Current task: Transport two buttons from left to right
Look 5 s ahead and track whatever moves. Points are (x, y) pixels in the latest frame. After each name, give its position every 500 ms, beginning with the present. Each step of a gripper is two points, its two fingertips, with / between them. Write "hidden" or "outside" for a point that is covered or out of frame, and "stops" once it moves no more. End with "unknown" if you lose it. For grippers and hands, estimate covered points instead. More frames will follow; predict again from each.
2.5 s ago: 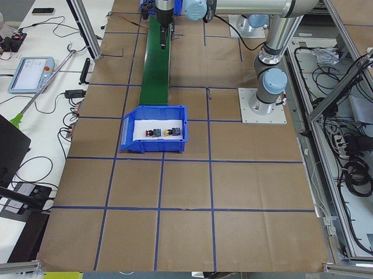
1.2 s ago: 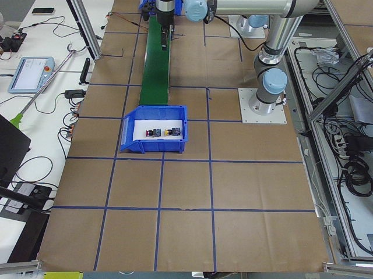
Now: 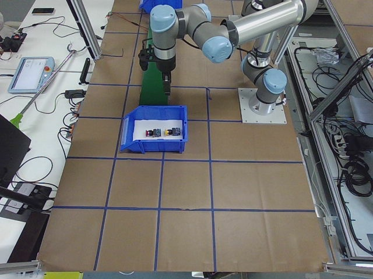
robot's left gripper: (168, 95)/(167, 79) (172, 117)/(172, 100) (169, 116)/(170, 99) (163, 122)/(165, 106) (163, 129)/(165, 114) (164, 134)/(166, 119) (168, 136)/(169, 122) (171, 137)/(172, 123) (171, 137)/(172, 126) (171, 135)/(171, 129) (169, 134)/(169, 128)

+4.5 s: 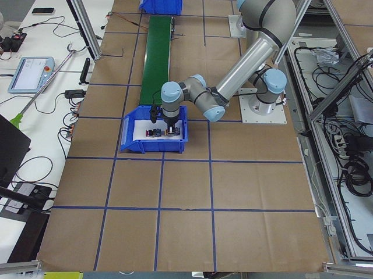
yellow push button: (173, 132) (171, 130) (166, 120) (161, 109) (157, 99) (154, 90) (152, 81) (153, 87) (154, 88) (154, 85) (155, 83)
robot's left gripper: (171, 135)/(171, 129) (169, 134)/(169, 128) (166, 125)/(166, 119) (162, 115)/(162, 108) (155, 98)/(155, 92) (151, 83)/(151, 77) (151, 85)/(152, 80) (153, 92)/(154, 87) (152, 93)/(154, 84) (148, 87)/(151, 75) (152, 75)/(154, 62)

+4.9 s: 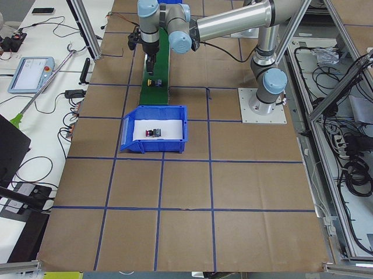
yellow push button: (155, 83) hidden hidden hidden (156, 72) (156, 70) (156, 68) (156, 65) (157, 63) hidden hidden
red push button: (153, 133) (153, 133) (153, 133) (153, 133) (153, 133) (153, 133) (153, 133) (153, 132) (152, 126) (151, 113) (149, 100)
robot's left gripper: (151, 75)/(154, 63) (151, 85)/(153, 72) (152, 111)/(154, 96) (151, 126)/(153, 111) (152, 135)/(153, 120) (152, 139)/(154, 125) (152, 139)/(154, 126) (152, 137)/(153, 130) (151, 131)/(152, 125) (151, 117)/(152, 110) (149, 105)/(150, 99)

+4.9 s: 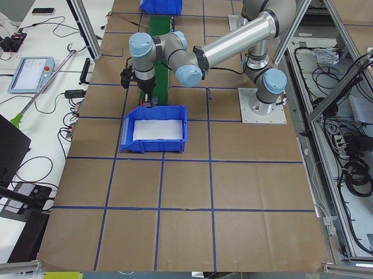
yellow push button: hidden (157, 55) hidden hidden hidden hidden hidden hidden hidden (158, 38) (158, 35)
red push button: (149, 102) (150, 86) (151, 81) (152, 86) (153, 88) (154, 87) (154, 85) (155, 82) (155, 80) (155, 77) (155, 74)
robot's left gripper: (150, 108)/(150, 101) (148, 88)/(149, 82) (152, 84)/(152, 79) (153, 91)/(154, 85) (154, 93)/(154, 87) (151, 93)/(152, 82) (153, 81)/(155, 69) (169, 62)/(169, 50) (173, 55)/(174, 43) stops

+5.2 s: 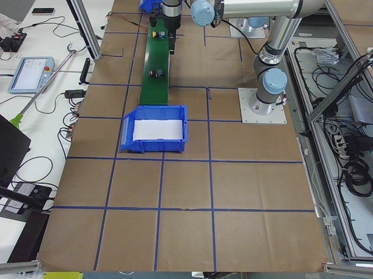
yellow push button: (159, 34) (159, 32) (159, 30) (159, 28) (159, 27) (159, 25) (159, 23) hidden hidden hidden hidden
red push button: (156, 73) (156, 70) (156, 68) (156, 65) (156, 62) (157, 60) (157, 58) (157, 55) (157, 53) (157, 51) (157, 48)
robot's right gripper: outside (178, 1)/outside (166, 10)/(168, 3) (156, 15)/(159, 8) (155, 25)/(157, 17) (159, 29)/(160, 23) (162, 24)/(163, 21) outside outside outside outside

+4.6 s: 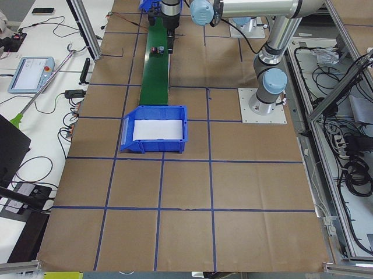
red push button: (157, 50) (157, 47) (158, 45) (158, 43) (158, 41) (158, 39) (158, 37) (159, 35) (159, 33) (159, 31) (159, 29)
robot's right gripper: outside (171, 1)/outside (169, 2)/outside outside outside outside (151, 7)/outside (152, 12)/(155, 4) (156, 21)/(158, 14) (156, 25)/(159, 18) (159, 30)/(161, 23)

